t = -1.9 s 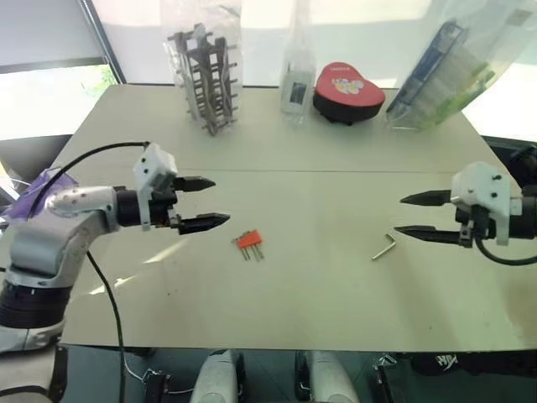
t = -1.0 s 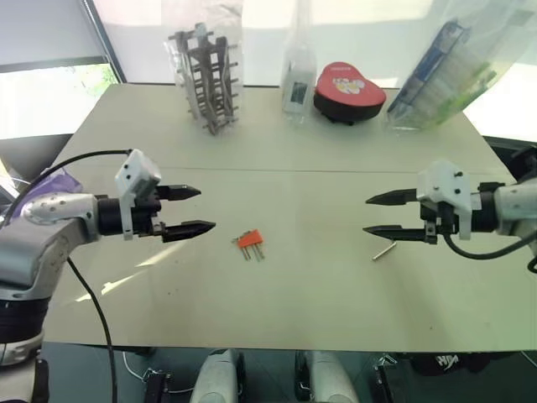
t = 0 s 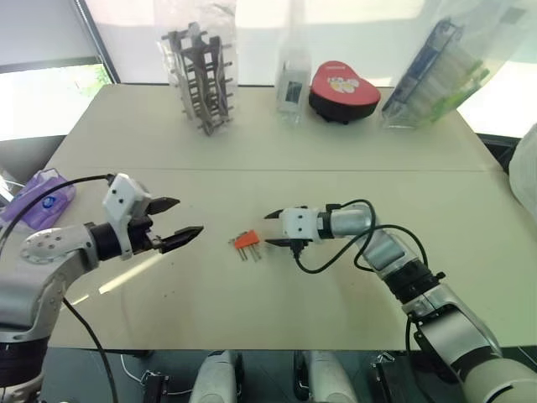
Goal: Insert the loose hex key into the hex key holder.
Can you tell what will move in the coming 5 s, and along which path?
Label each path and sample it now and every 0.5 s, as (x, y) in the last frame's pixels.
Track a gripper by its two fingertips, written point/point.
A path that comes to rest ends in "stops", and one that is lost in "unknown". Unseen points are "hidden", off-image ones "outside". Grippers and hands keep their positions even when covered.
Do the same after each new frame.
orange hex key holder with keys: (247, 243) (241, 243) (239, 243) (239, 237) (265, 177) (269, 167) (267, 168) (275, 170) (268, 165) (264, 166) (277, 169)
left gripper: (180, 201)/(204, 228) (177, 202)/(202, 228) (175, 204)/(201, 230) (178, 201)/(204, 225) (222, 165)/(242, 183) (249, 159)/(267, 177) (258, 157)/(274, 172) (268, 164)/(276, 170) (261, 160)/(268, 167) (258, 162)/(265, 169) (270, 165)/(278, 170)
right gripper: (263, 217)/(264, 240) (248, 228)/(249, 252) (246, 229)/(246, 252) (245, 227)/(244, 242) (274, 167)/(274, 184) (278, 155)/(279, 172) (276, 155)/(277, 173) (283, 156)/(284, 174) (312, 150)/(302, 192) (375, 211)/(361, 214) (387, 243)/(375, 251)

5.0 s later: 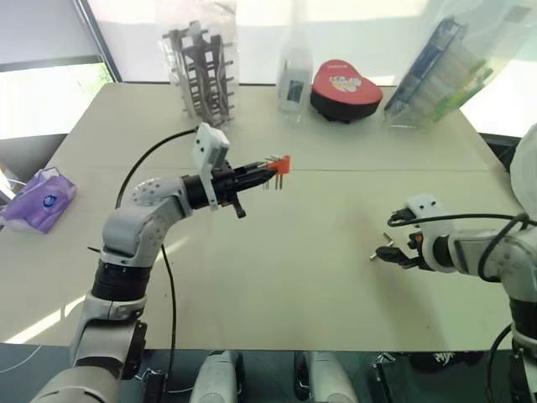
orange hex key holder with keys: (277, 169) (281, 167) (288, 164) (284, 159) (279, 154) (282, 155) (284, 157) (284, 157) (285, 157) (288, 160) (289, 161)
silver L-shaped hex key: (383, 246) (386, 248) (398, 254) (347, 181) (297, 107) (297, 112) (298, 116) (295, 117) (296, 117) (298, 120) (300, 124)
left gripper: (270, 165)/(278, 170) (274, 162)/(282, 168) (280, 160)/(289, 166) (276, 155)/(284, 162) (273, 151)/(280, 157) (275, 151)/(283, 157) (277, 152)/(285, 158) (277, 152)/(285, 158) (277, 152)/(286, 158) (280, 154)/(289, 160) (281, 154)/(290, 161)
right gripper: (387, 243)/(375, 251) (384, 245)/(375, 250) (399, 249)/(395, 253) (350, 178)/(346, 181) (300, 107)/(296, 110) (299, 111)/(295, 114) (300, 114)/(295, 117) (297, 116)/(292, 118) (299, 115)/(295, 118) (300, 118)/(296, 120) (304, 123)/(299, 125)

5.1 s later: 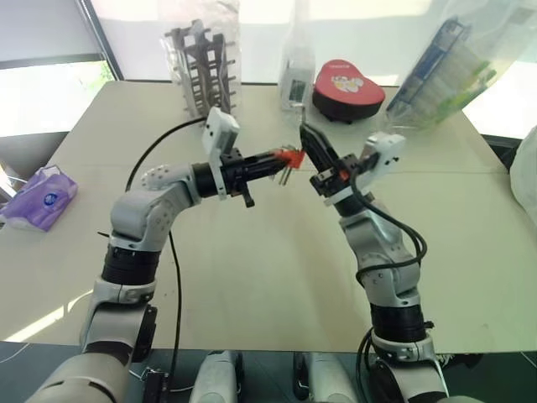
orange hex key holder with keys: (289, 161) (286, 159) (285, 153) (288, 147) (290, 139) (295, 118) (295, 100) stops
silver L-shaped hex key: (301, 126) (307, 129) (311, 125) (314, 120) (322, 106) (343, 52) (341, 31) (326, 47) (331, 46) (330, 44) (335, 36)
left gripper: (281, 154)/(289, 160) (278, 152)/(287, 158) (278, 146)/(286, 153) (281, 142)/(290, 148) (284, 133)/(293, 139) (287, 112)/(298, 117) (285, 96)/(298, 99) stops
right gripper: (305, 124)/(300, 127) (310, 128)/(305, 130) (313, 125)/(308, 127) (317, 118)/(312, 120) (327, 103)/(322, 105) (348, 50)/(341, 52) (347, 28)/(340, 30) (330, 46)/(324, 49) (334, 46)/(328, 49) (332, 43)/(326, 45) (337, 35)/(331, 37)

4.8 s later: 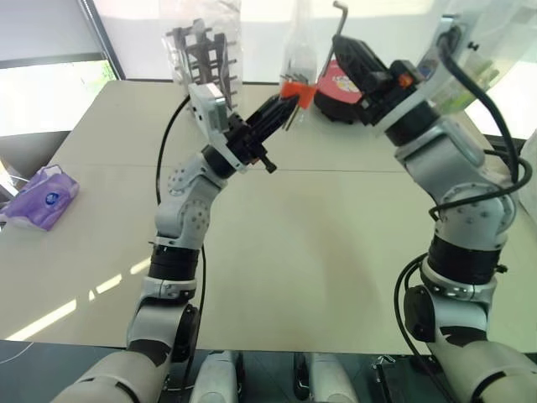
orange hex key holder with keys: (297, 97) (297, 97) (298, 97) (298, 97) (298, 97) (298, 97) (298, 98) (299, 98) (319, 142) (324, 191) (316, 213)
silver L-shaped hex key: (336, 36) (332, 36) (331, 44) (329, 47) (327, 50) (326, 52) (323, 59) (313, 90) (328, 147) (332, 197) (324, 218)
left gripper: (286, 93)/(300, 96) (286, 93)/(300, 96) (286, 93)/(300, 96) (286, 93)/(300, 96) (286, 94)/(300, 96) (287, 94)/(300, 96) (287, 94)/(300, 97) (288, 95)/(301, 97) (310, 138)/(321, 141) (318, 187)/(325, 189) (313, 208)/(320, 209)
right gripper: (338, 35)/(332, 38) (335, 34)/(329, 37) (334, 43)/(328, 46) (331, 47)/(325, 49) (330, 49)/(324, 52) (329, 52)/(323, 55) (335, 58)/(328, 61) (370, 82)/(357, 85) (386, 102)/(370, 103) (388, 116)/(371, 115) (388, 118)/(370, 117)

